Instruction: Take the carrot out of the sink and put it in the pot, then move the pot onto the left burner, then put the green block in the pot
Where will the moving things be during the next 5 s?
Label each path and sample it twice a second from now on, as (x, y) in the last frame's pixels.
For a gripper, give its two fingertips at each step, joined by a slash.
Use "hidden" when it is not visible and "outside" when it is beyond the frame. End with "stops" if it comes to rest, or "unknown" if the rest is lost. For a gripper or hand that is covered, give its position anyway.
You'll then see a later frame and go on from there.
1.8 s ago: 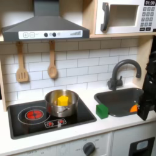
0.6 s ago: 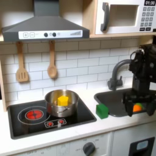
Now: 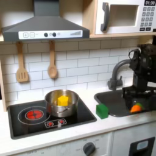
gripper: (130, 108)/(146, 107) (128, 99)/(143, 98) (128, 97)/(142, 96) (127, 96)/(141, 95) (125, 96)/(139, 96) (129, 98)/(142, 98) (127, 100)/(140, 99) (126, 98)/(138, 98) (127, 99)/(139, 98) stops

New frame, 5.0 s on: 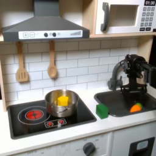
gripper: (127, 99)/(139, 98) (120, 105)/(131, 105) (120, 106)/(130, 107) (126, 102)/(137, 104) (131, 103)/(143, 104) (132, 107)/(144, 109) (131, 106)/(143, 109) (129, 111)/(140, 114) (126, 113)/(137, 116) (127, 112)/(138, 114) (127, 107)/(138, 109)

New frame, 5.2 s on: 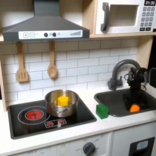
orange toy carrot: (135, 108) (136, 109) (136, 109) (135, 106) (131, 100) (130, 92) (128, 95) (125, 103) (127, 103) (129, 106) (127, 116)
gripper: (128, 107)/(139, 110) (130, 111)/(140, 113) (131, 111)/(139, 113) (129, 108)/(137, 110) (125, 100)/(134, 102) (124, 92)/(132, 93) (121, 99)/(130, 98) (118, 105)/(125, 104) (121, 99)/(129, 98) (122, 107)/(131, 105) (119, 116)/(128, 115)

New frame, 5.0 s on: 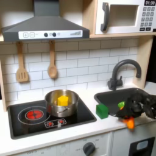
orange toy carrot: (127, 116) (124, 111) (123, 103) (121, 99) (122, 97) (126, 97) (129, 95) (128, 93) (122, 91) (113, 90) (104, 89)
gripper: (119, 116)/(128, 115) (116, 110)/(125, 109) (117, 103)/(126, 103) (114, 98)/(123, 98) (117, 95)/(125, 95) (120, 96)/(128, 96) (121, 96)/(130, 95) (121, 93)/(129, 92) (116, 92)/(124, 90) (105, 91)/(113, 88) (97, 90)/(105, 87)

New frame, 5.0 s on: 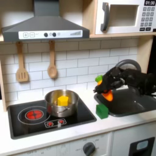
orange toy carrot: (104, 89) (96, 88) (88, 87) (81, 88) (74, 89) (68, 90) (65, 91) (63, 93) (64, 95) (66, 95) (67, 95)
gripper: (97, 90)/(105, 87) (89, 90)/(97, 86) (80, 89)/(88, 85) (75, 90)/(83, 85) (67, 92)/(74, 87) (61, 93)/(69, 88) (58, 94)/(65, 89) (56, 95)/(64, 90) (56, 97)/(66, 90) (59, 92)/(70, 85) (67, 88)/(78, 82)

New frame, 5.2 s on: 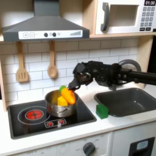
gripper: (72, 88)/(83, 82) (85, 89)/(96, 84) (89, 90)/(100, 85) (88, 90)/(99, 85) (85, 83)/(96, 78) (80, 76)/(91, 71) (78, 78)/(89, 74) (78, 82)/(89, 79) (76, 87)/(87, 83) (74, 92)/(85, 88) (71, 93)/(82, 88)

